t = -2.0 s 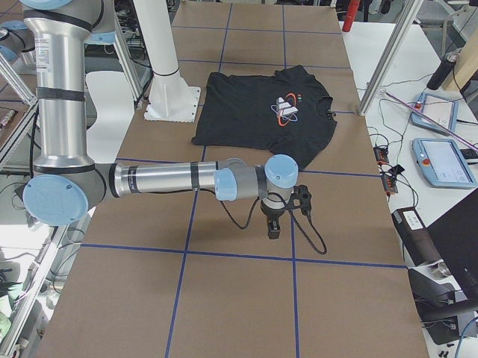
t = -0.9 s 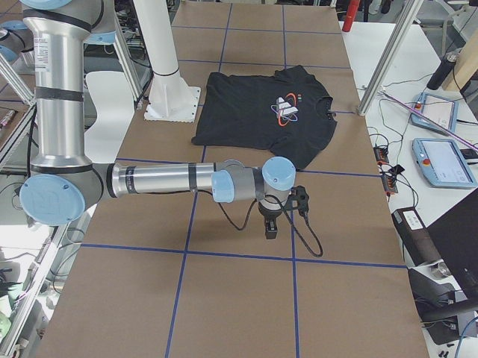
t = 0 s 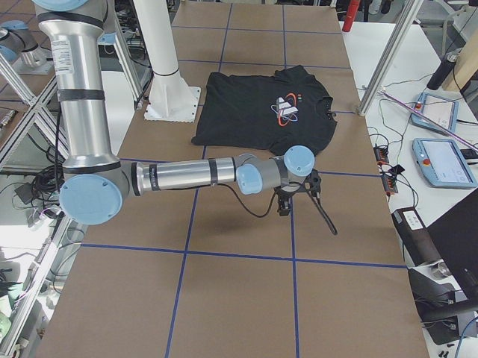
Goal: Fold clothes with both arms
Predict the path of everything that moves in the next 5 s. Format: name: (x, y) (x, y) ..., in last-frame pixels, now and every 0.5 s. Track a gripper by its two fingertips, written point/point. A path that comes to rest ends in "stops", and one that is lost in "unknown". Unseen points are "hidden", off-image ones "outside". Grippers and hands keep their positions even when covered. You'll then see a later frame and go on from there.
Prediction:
robot's left gripper: outside outside outside outside outside outside outside outside outside outside (290, 22)/(288, 26)
robot's right gripper: (293, 173)/(293, 194) (305, 162)/(303, 181) (301, 158)/(300, 175) (301, 159)/(300, 175) (299, 163)/(299, 176) (300, 167)/(300, 168) (301, 142)/(301, 142) (306, 118)/(306, 118) (304, 116)/(303, 117) (300, 106)/(296, 119) (289, 105)/(285, 121)

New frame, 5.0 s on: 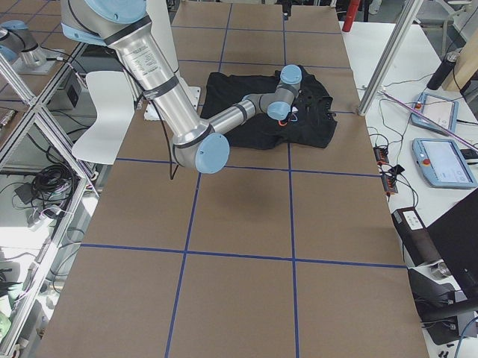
robot's left gripper: (290, 22)/(288, 26) (301, 51)/(299, 55) (302, 60)/(300, 64) (301, 63)/(300, 67) (300, 66)/(300, 67) (299, 61)/(299, 61) (301, 68)/(301, 68) (305, 82)/(305, 82) (302, 78)/(304, 80) (284, 66)/(286, 67) (277, 65)/(278, 65)
robot's right gripper: (289, 105)/(285, 121) (281, 113)/(276, 130) (279, 115)/(274, 133) (279, 116)/(274, 133) (279, 116)/(275, 133) (279, 115)/(274, 132) (279, 115)/(274, 133) (280, 116)/(275, 133) (277, 113)/(269, 129) (240, 118)/(230, 132) (216, 124)/(205, 137)

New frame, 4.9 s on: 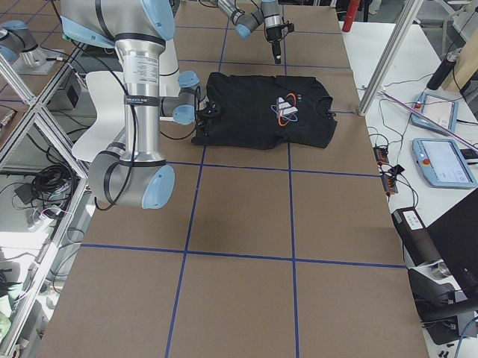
robot's left gripper: (277, 65)/(279, 65) (277, 64)/(278, 65) (276, 65)/(278, 65) (276, 65)/(278, 65) (276, 65)/(277, 65) (253, 65)/(255, 65) (223, 73)/(226, 75) (214, 74)/(216, 78) (212, 75)/(214, 78) (210, 77)/(212, 79) (209, 72)/(209, 72)
robot's right gripper: (221, 122)/(210, 135) (207, 129)/(196, 142) (202, 132)/(192, 144) (201, 136)/(193, 145) (197, 140)/(196, 141) (196, 136)/(196, 136) stops

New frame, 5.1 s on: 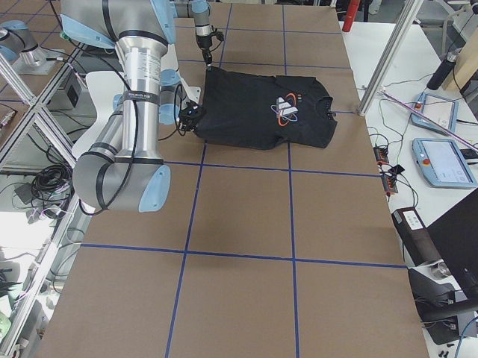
black printed t-shirt: (265, 110) (262, 109) (271, 109) (282, 109) (289, 110) (295, 111) stops
robot's left gripper: (209, 71)/(209, 71) (207, 63)/(207, 63) (234, 53)/(234, 53) (271, 54)/(271, 54) (298, 59)/(298, 59) (319, 67)/(321, 67) (326, 56)/(334, 57) (324, 54)/(333, 54) (321, 52)/(330, 52) stops
robot's right gripper: (196, 132)/(196, 132) (197, 129)/(196, 129) (225, 119)/(225, 119) (268, 122)/(268, 122) (305, 130)/(304, 130) (326, 135)/(324, 137) (335, 125)/(327, 134) (303, 130)/(293, 142) (276, 132)/(266, 144) (268, 138)/(258, 150) (270, 138)/(260, 149)

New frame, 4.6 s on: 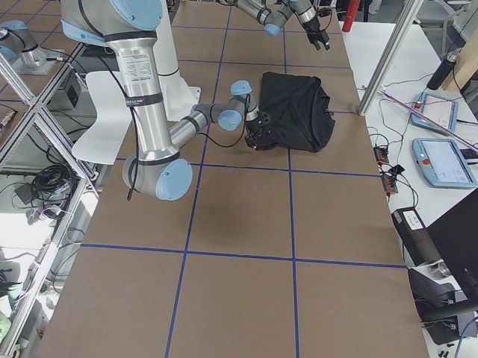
black printed t-shirt: (294, 113) (294, 113) (294, 113) (290, 117) (260, 123) (246, 127) (243, 128) (243, 128) (243, 128) (247, 124) (254, 120)
robot's left gripper: (319, 50)/(327, 50) (319, 50)/(327, 50) (318, 50)/(327, 50) (318, 50)/(327, 50) (318, 50)/(326, 50) (302, 56)/(309, 57) (271, 68)/(277, 71) (257, 81)/(261, 86) (255, 85)/(258, 88) (260, 84)/(260, 84) (285, 72)/(285, 72)
robot's right gripper: (268, 138)/(258, 149) (270, 138)/(261, 149) (269, 139)/(266, 143) (258, 140)/(258, 140) (218, 125)/(218, 125) (185, 115)/(181, 118) (219, 101)/(205, 111) (244, 99)/(230, 111) (250, 102)/(236, 114) stops

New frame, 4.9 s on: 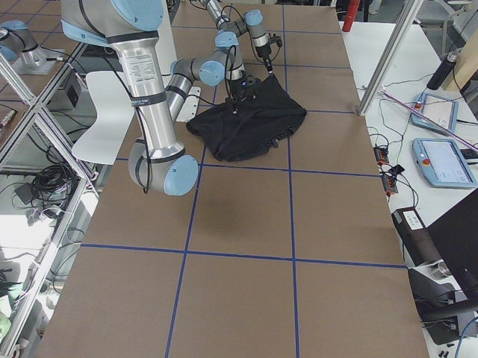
black printed t-shirt: (250, 121) (262, 116) (274, 112) (284, 108) stops
robot's left gripper: (275, 75)/(275, 75) (314, 76)/(314, 76) (331, 76)/(332, 77) (316, 64)/(318, 68) (309, 59)/(312, 64) (308, 58)/(311, 63) (307, 58)/(311, 62) (306, 57)/(310, 62) stops
robot's right gripper: (252, 105)/(238, 116) (252, 105)/(238, 116) (252, 107)/(239, 118) (245, 105)/(231, 115) (243, 112)/(229, 122) (245, 117)/(232, 127) (246, 117)/(234, 126) (247, 117)/(235, 126) (247, 119)/(236, 127) (244, 120)/(239, 124) (242, 119)/(241, 119)

